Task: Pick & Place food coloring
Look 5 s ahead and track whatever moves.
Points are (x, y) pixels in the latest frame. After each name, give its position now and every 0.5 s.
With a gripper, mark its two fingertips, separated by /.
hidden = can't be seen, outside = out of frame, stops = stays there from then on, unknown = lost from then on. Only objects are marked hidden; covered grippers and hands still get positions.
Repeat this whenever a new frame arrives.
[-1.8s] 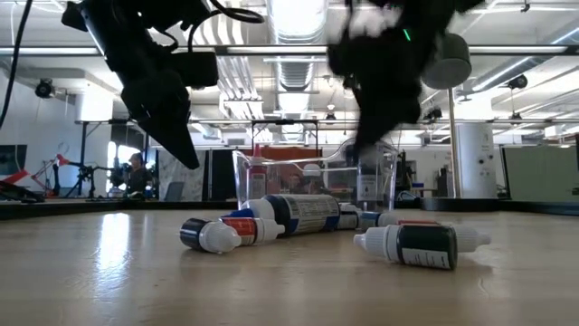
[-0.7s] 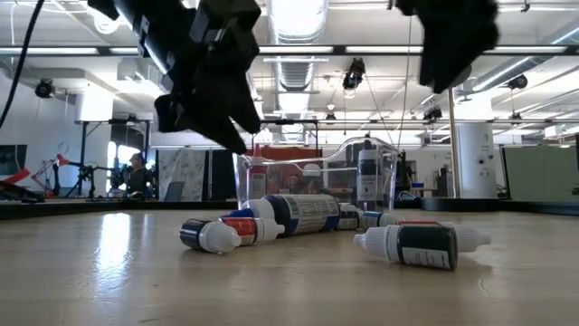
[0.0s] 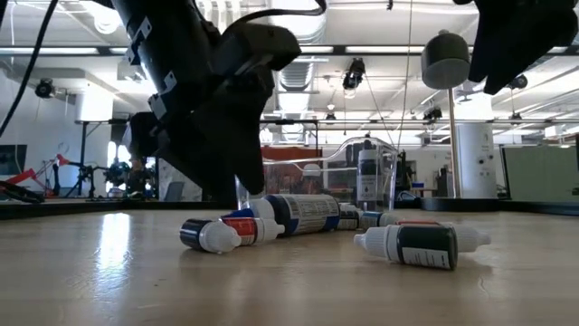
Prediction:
large blue food coloring bottle: (288, 215) (288, 215) (286, 215) (195, 168) (87, 144) (15, 175) (36, 179) (56, 179) stops
small navy labeled bottle: (209, 235) (209, 235) (197, 236) (200, 236) stops
robot's left gripper: (236, 203)/(255, 195) (253, 198)/(274, 189) (247, 227)/(264, 222) (186, 181)/(189, 180) (62, 113)/(61, 110) outside outside (43, 145)/(35, 142) (110, 143)/(107, 143) (115, 120)/(123, 120) (89, 137)/(103, 131)
robot's right gripper: (475, 81)/(489, 93) (482, 84)/(497, 96) (483, 89)/(498, 99) (489, 103)/(505, 110) (489, 105)/(505, 112) (489, 105)/(506, 113) (489, 105)/(506, 113) (491, 109)/(507, 116) (492, 110)/(509, 116) (502, 118)/(518, 123) (510, 129)/(525, 131)

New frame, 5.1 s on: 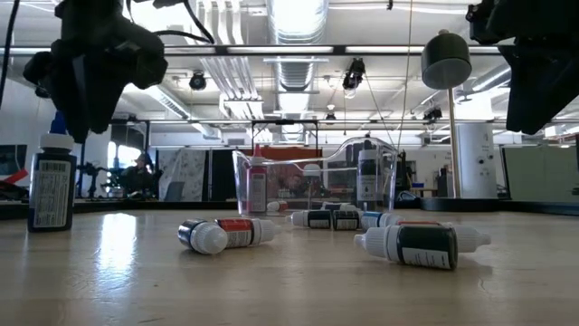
large blue food coloring bottle: (52, 179) (52, 179) (52, 179) (55, 179) (59, 179) (80, 158) (222, 118) (280, 138) (278, 167) (273, 174) (267, 181)
robot's left gripper: (86, 138)/(100, 134) (71, 139)/(83, 137) (53, 138)/(63, 136) (49, 154)/(58, 152) (61, 149)/(70, 146) (79, 131)/(83, 130) (228, 52)/(232, 50) (277, 120)/(278, 120) (281, 139)/(283, 139) (267, 155)/(268, 156) (263, 157)/(265, 159)
robot's right gripper: (512, 131)/(527, 133) (512, 131)/(527, 134) (511, 132)/(527, 134) (511, 132)/(527, 134) (512, 134)/(528, 136) (511, 134)/(527, 137) (482, 105)/(499, 108) (484, 96)/(506, 99) (489, 102)/(513, 105) (490, 103)/(514, 105) (492, 107)/(515, 108)

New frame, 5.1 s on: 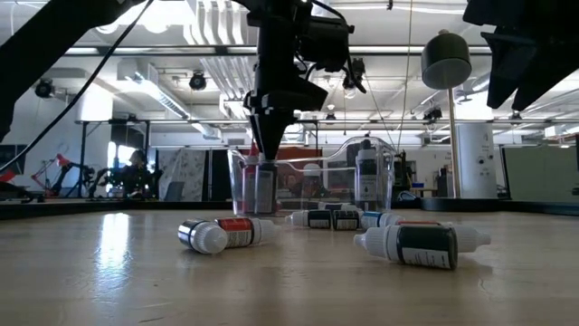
robot's left gripper: (263, 156)/(266, 158) (279, 101)/(283, 100) (242, 76)/(238, 73) (118, 89)/(107, 81) (103, 110)/(94, 104) (113, 85)/(107, 74) (106, 87)/(102, 73) stops
robot's right gripper: (492, 107)/(515, 109) (492, 110)/(515, 111) (472, 134)/(471, 141) (523, 244)/(483, 240) (500, 249)/(477, 244) (479, 209)/(463, 216) (471, 190)/(457, 204) (438, 159)/(465, 194) (419, 128)/(454, 175) (493, 140)/(472, 180) (481, 192)/(462, 201)

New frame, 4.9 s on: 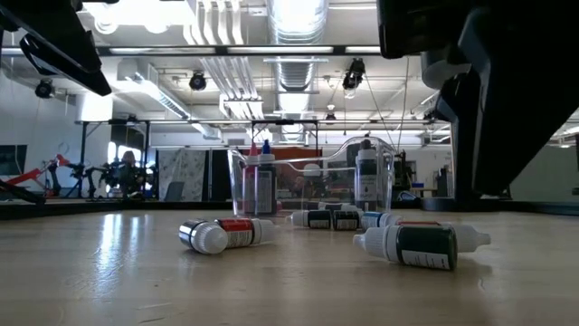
small orange-red labeled bottle: (440, 237) (440, 237) (440, 237) (440, 237) (432, 233) (372, 215) (323, 204) stops
small dark green labeled bottle: (409, 245) (409, 245) (409, 245) (385, 244) (385, 244) (385, 244) (385, 244) (385, 244) (385, 244) (371, 243) (358, 240)
robot's left gripper: (105, 85)/(100, 70) (116, 82)/(112, 68) (116, 83)/(112, 70) (117, 82)/(112, 70) (118, 84)/(113, 72) (134, 81)/(130, 73) (134, 81)/(132, 73) (144, 87)/(143, 81) (145, 91)/(142, 84) stops
robot's right gripper: (483, 192)/(464, 201) (474, 211)/(449, 209) (476, 263)/(443, 248) (440, 268)/(424, 252) (416, 257)/(414, 252) (318, 74)/(324, 77) (318, 42)/(341, 57) (452, 84)/(473, 106) (552, 200)/(550, 223) (478, 197)/(446, 214) (417, 234)/(405, 230)

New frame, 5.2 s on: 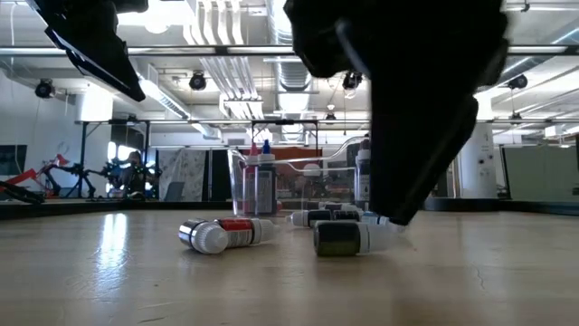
small dark green labeled bottle: (356, 238) (344, 237) (332, 235) (332, 149) (332, 63) (332, 119) (331, 175) (331, 208) stops
small light blue labeled bottle: (382, 222) (382, 222) (382, 222) (382, 222) (382, 222) (382, 222) (382, 222) (381, 221) (379, 219) (335, 91) (326, 145)
small black labeled bottle: (339, 220) (339, 220) (339, 220) (339, 220) (339, 220) (339, 220) (339, 220) (339, 220) (338, 220) (355, 220) (353, 220)
robot's left gripper: (141, 92)/(139, 84) (141, 92)/(139, 84) (141, 92)/(139, 84) (141, 93)/(139, 84) (142, 92)/(141, 84) (146, 89)/(146, 79) (159, 90)/(158, 77) (146, 97)/(143, 81) (142, 97)/(139, 81) (144, 97)/(141, 81) (151, 100)/(149, 83)
robot's right gripper: (382, 210)/(395, 218) (346, 238)/(346, 229) (325, 230)/(332, 225) (325, 241)/(332, 241) (318, 73)/(327, 77) (319, 45)/(341, 65) (388, 175)/(426, 179) (364, 219)/(397, 215) (390, 225)/(396, 224) (331, 84)/(343, 88) (338, 61)/(363, 77)

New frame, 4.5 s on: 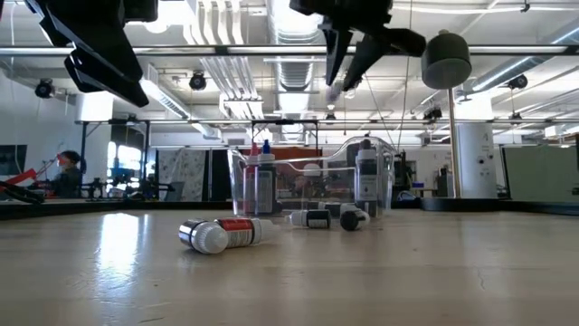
small light blue labeled bottle: (335, 91) (326, 145) (317, 198) (315, 208) stops
small navy labeled bottle: (203, 236) (203, 236) (203, 236) (202, 236) (199, 235) (196, 235) (198, 235) (261, 91) (297, 174) (291, 207) (288, 208)
robot's left gripper: (144, 97)/(141, 81) (151, 100)/(149, 83) (183, 111)/(169, 94) (208, 161)/(167, 167) (215, 222)/(172, 237) (216, 240)/(178, 252) (197, 248)/(180, 253) (247, 106)/(243, 106) (293, 93)/(297, 91) (231, 54)/(210, 37) (230, 107)/(193, 116)
robot's right gripper: (331, 84)/(343, 88) (338, 61)/(363, 77) (475, 67)/(499, 91) (574, 115)/(560, 128) (561, 114)/(552, 128) (552, 113)/(551, 128) (551, 113)/(550, 128) (520, 91)/(529, 110) (485, 70)/(505, 92) (452, 65)/(464, 90) (445, 53)/(453, 84)

